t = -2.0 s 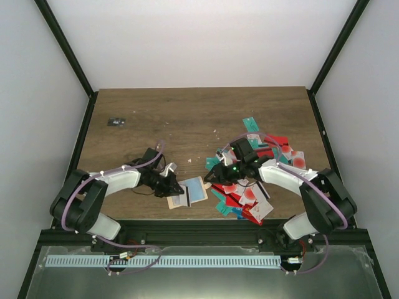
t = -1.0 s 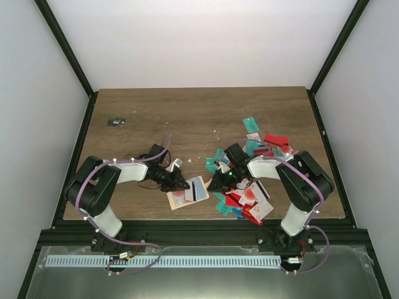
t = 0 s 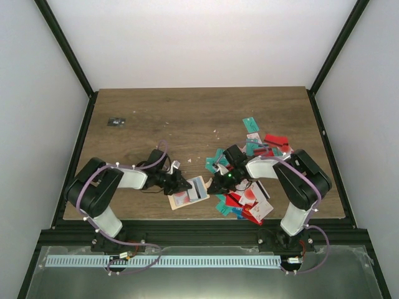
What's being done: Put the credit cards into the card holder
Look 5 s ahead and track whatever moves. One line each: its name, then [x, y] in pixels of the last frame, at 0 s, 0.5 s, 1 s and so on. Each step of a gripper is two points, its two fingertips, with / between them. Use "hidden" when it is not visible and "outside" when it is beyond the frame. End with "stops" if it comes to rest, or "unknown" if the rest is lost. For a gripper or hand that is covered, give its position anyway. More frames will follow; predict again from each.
beige card holder with clear sleeves: [189, 192] [189, 190] [188, 188] [183, 189] [174, 195] stops
white card with black stripe: [195, 189] [196, 188] [195, 187] [189, 188] [180, 192] stops
robot's left gripper: [191, 187]/[191, 187] [195, 186]/[195, 186] [192, 183]/[196, 181] [186, 183]/[197, 179] [172, 191]/[191, 184] [166, 195]/[179, 191] [171, 198]/[179, 194] [173, 196]/[181, 194] [175, 196]/[182, 193] [173, 195]/[180, 193] [173, 195]/[175, 195]
robot's right gripper: [208, 193]/[209, 193] [208, 194]/[209, 194] [209, 193]/[210, 193] [209, 188]/[210, 188] [204, 185]/[205, 185] [194, 192]/[196, 193] [193, 195]/[194, 196] [193, 197]/[194, 197] [193, 197]/[194, 197] [195, 191]/[197, 191] [187, 187]/[190, 188]

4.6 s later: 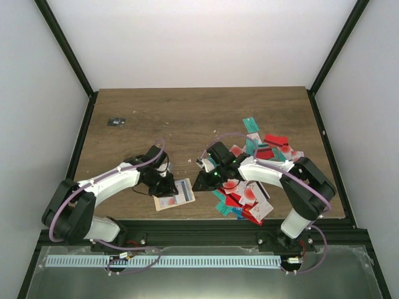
white card with black stripe: [181, 192] [181, 192] [181, 192] [181, 192] [181, 192] [181, 192] [181, 192] [181, 192] [179, 192] [177, 193] [168, 194]
robot's left gripper: [173, 195]/[178, 193] [174, 196]/[175, 195] [176, 195]/[176, 195] [176, 195]/[176, 195] [176, 195]/[176, 195] [176, 195]/[177, 195] [176, 195]/[176, 195] [176, 195]/[176, 195] [175, 195]/[176, 195] [175, 195]/[175, 195] [170, 189]/[170, 189]
robot's right gripper: [193, 189]/[195, 189] [185, 187]/[189, 187] [186, 189]/[191, 190] [186, 190]/[191, 191] [185, 190]/[189, 191] [184, 192]/[188, 192] [183, 192]/[188, 192] [182, 192]/[186, 192] [180, 191]/[184, 191] [177, 191]/[182, 190] [173, 191]/[178, 191]

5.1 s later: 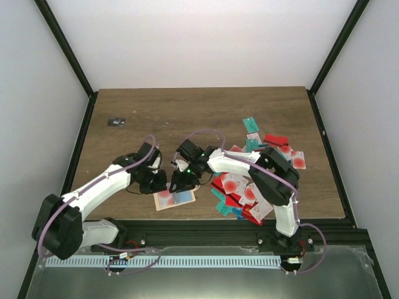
robot's left gripper: [166, 189]/[166, 189] [153, 187]/[154, 186] [165, 191]/[167, 190] [205, 186]/[207, 186] [213, 188]/[214, 188] [209, 190]/[211, 190] stops
robot's right gripper: [170, 192]/[176, 192] [158, 194]/[167, 193] [184, 184]/[194, 183] [230, 190]/[252, 197] [253, 193]/[273, 209] [254, 197]/[270, 213] [254, 199]/[269, 213] [249, 203]/[264, 219] [252, 206]/[262, 218] [253, 205]/[261, 214] [252, 199]/[268, 216]

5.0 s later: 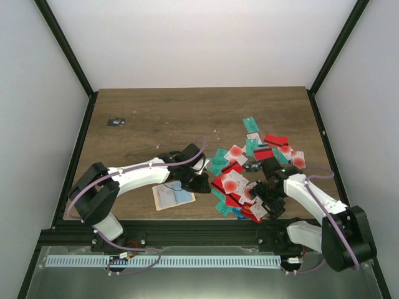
white card with faint red print: [260, 209] [261, 211] [261, 211] [262, 207] [262, 208] [263, 210] [263, 211] [259, 187] hidden [219, 153] [215, 152]
robot's left gripper: [208, 192]/[210, 192] [207, 193]/[209, 193] [207, 193]/[208, 193] [208, 192]/[210, 192] [209, 191]/[210, 191] [207, 192]/[209, 192] [205, 193]/[207, 193] [207, 187]/[208, 187] [201, 158]/[203, 157] [208, 149]/[211, 148] [217, 153]/[217, 153]
robot's right gripper: [252, 199]/[268, 217] [256, 205]/[265, 218] [256, 205]/[264, 216] [257, 196]/[263, 204] [251, 203]/[267, 221] [255, 207]/[265, 219] [256, 208]/[264, 218] [255, 188]/[264, 197] [233, 164]/[242, 169] [213, 164]/[221, 165] [209, 163]/[219, 164]

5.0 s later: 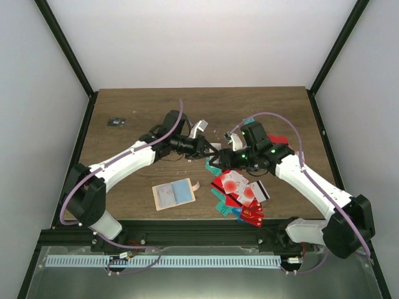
white card with faint red print: [215, 152] [209, 149] [205, 148] [204, 150] [195, 167] [188, 179] [184, 185] [183, 179] [183, 165] [176, 170] [170, 182]
robot's left gripper: [217, 153]/[218, 153] [207, 143]/[207, 143] [206, 145]/[206, 145] [205, 147]/[205, 147] [183, 163]/[188, 162] [157, 189]/[162, 187] [157, 196]/[159, 195] [171, 175]/[175, 173] [181, 163]/[183, 162] [177, 169]/[177, 169] [169, 185]/[169, 185]
robot's right gripper: [209, 163]/[218, 164] [208, 159]/[221, 159] [211, 157]/[212, 157] [207, 155]/[207, 155] [200, 169]/[200, 169] [188, 189]/[188, 189] [187, 189]/[187, 189] [184, 178]/[184, 178] [186, 164]/[186, 164] [187, 166]/[191, 167] [192, 183]/[202, 181]

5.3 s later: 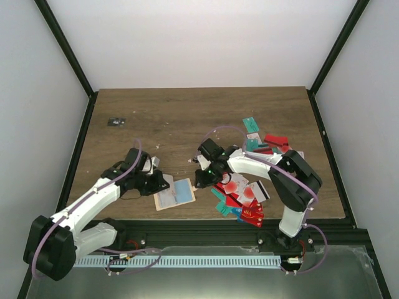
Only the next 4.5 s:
white card with faint red print: [168, 186] [170, 187] [172, 189] [175, 189] [177, 189] [180, 188] [182, 189] [184, 191] stops
robot's left gripper: [169, 186]/[169, 186] [169, 190]/[169, 190] [173, 189]/[173, 189] [175, 190]/[175, 190] [177, 189]/[178, 189] [179, 189]/[180, 189] [183, 189]/[183, 189] [181, 193]/[182, 193] [184, 193]/[185, 192] [185, 192]/[187, 190]
robot's right gripper: [196, 186]/[199, 185] [203, 184]/[203, 184] stops

